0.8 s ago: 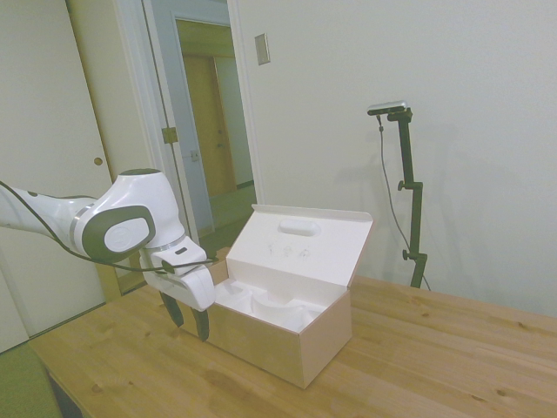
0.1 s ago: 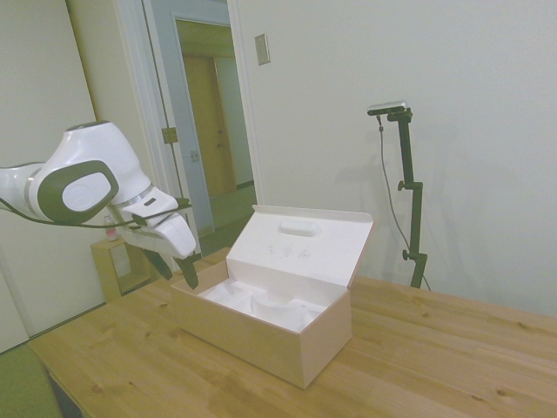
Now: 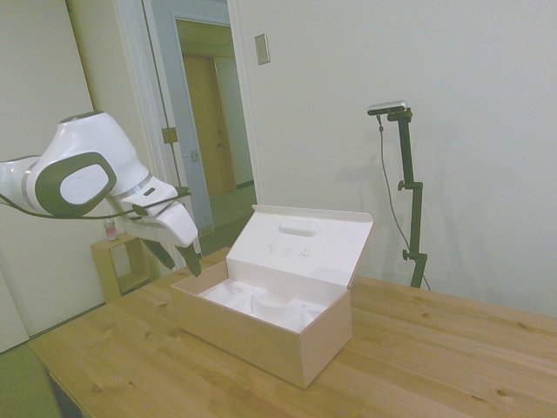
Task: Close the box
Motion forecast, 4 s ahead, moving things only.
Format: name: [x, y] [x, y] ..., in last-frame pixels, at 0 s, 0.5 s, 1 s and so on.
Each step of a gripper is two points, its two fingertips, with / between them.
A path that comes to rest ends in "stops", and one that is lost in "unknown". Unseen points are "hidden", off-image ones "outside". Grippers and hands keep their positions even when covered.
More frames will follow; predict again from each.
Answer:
gripper: [198, 275]/[174, 268] [231, 222]/[206, 223] [258, 187]/[233, 190] [276, 171]/[252, 176] [292, 173]/[269, 178] [315, 189]/[292, 192] [324, 210]/[302, 212] [321, 225]/[298, 222] [290, 232]/[267, 226]

